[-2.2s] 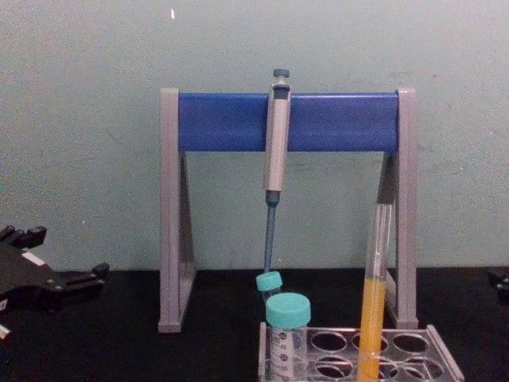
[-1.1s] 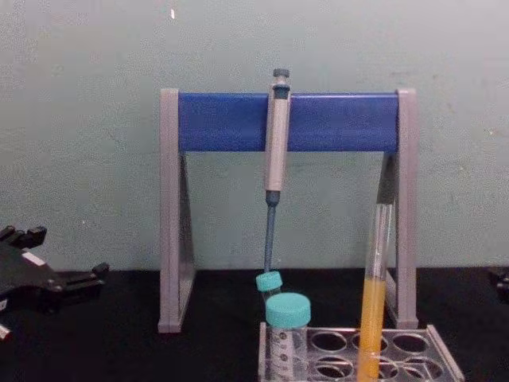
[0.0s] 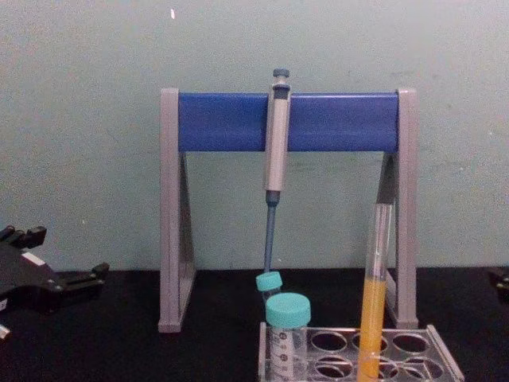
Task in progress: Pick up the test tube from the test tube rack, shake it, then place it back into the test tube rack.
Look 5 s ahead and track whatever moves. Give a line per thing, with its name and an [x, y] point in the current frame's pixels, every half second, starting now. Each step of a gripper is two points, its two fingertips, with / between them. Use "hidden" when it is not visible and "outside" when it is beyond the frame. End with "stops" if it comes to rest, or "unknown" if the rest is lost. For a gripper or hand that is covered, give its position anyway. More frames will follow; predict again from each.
robot's right gripper: [497, 274]/outside [497, 274]/outside [496, 276]/outside [480, 280]/outside [435, 285]/[488, 269] [382, 274]/[431, 265] [346, 273]/[394, 266] [333, 281]/[382, 272] [336, 280]/[380, 272] [347, 278]/[370, 273] [355, 277]/[367, 274]

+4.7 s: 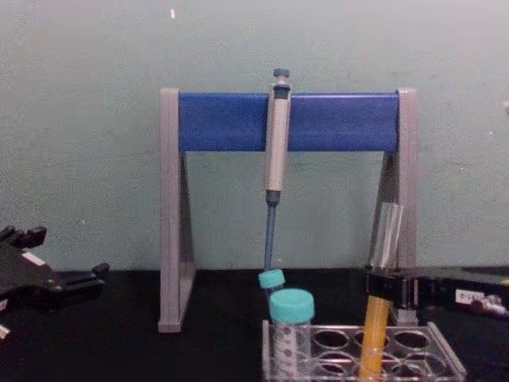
glass test tube with orange liquid: [379, 298] [378, 293] [376, 289] [379, 253] [380, 213] [387, 199] [406, 212] [406, 209] [391, 191] [412, 198] [423, 224]
robot's right gripper: [353, 277]/[367, 274] [355, 277]/[367, 274] [351, 267]/[363, 262] [347, 246]/[359, 240] [354, 190]/[367, 185] [352, 175]/[365, 170] [390, 189]/[403, 184] [344, 190]/[357, 184] [356, 166]/[370, 162] [383, 171]/[397, 167] [401, 201]/[414, 195]

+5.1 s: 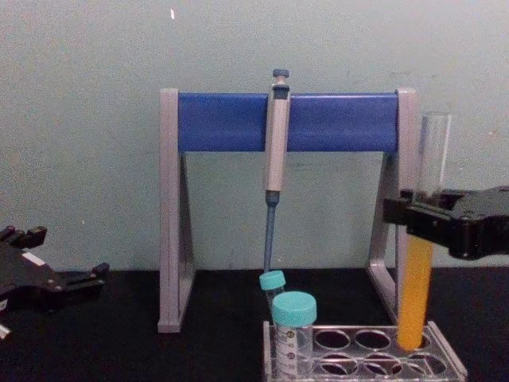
glass test tube with orange liquid: [423, 231] [364, 208] [383, 197] [395, 196] [403, 198] [392, 198] [380, 199] [377, 200] [382, 201] stops
robot's right gripper: [392, 208]/[404, 201] [335, 187]/[348, 182] [355, 175]/[368, 170] [363, 175]/[376, 171] [398, 185]/[411, 180] [363, 206]/[376, 200] [329, 178]/[342, 174] [354, 178]/[367, 174] stops

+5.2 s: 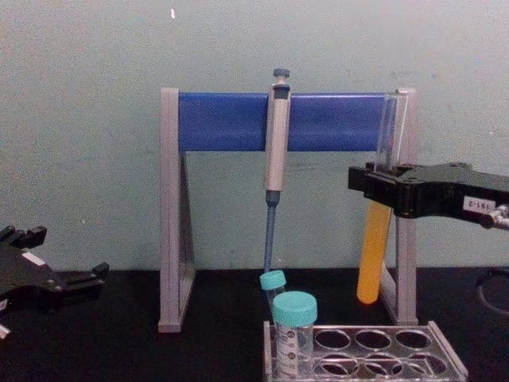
glass test tube with orange liquid: [382, 199] [384, 196] [387, 215] [385, 233] [382, 247] [381, 267] [380, 283] [379, 295] [379, 301] [374, 300] [365, 299]
robot's right gripper: [355, 176]/[368, 172] [357, 174]/[370, 170] [362, 194]/[374, 188] [357, 212]/[370, 205] [356, 224]/[368, 217] [354, 244]/[366, 238] [353, 260]/[365, 254] [352, 277]/[365, 271] [352, 284]/[364, 277] [348, 286]/[366, 276] [335, 293]/[377, 269]

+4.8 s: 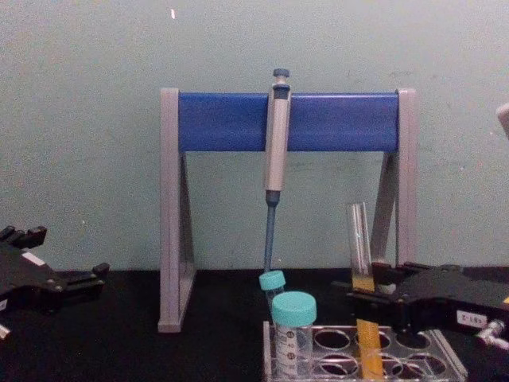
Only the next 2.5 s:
robot's right gripper: [339, 290]/[373, 272] [331, 296]/[383, 267] [369, 292]/[421, 262] [479, 280]/outside [473, 336]/outside [464, 349]/outside

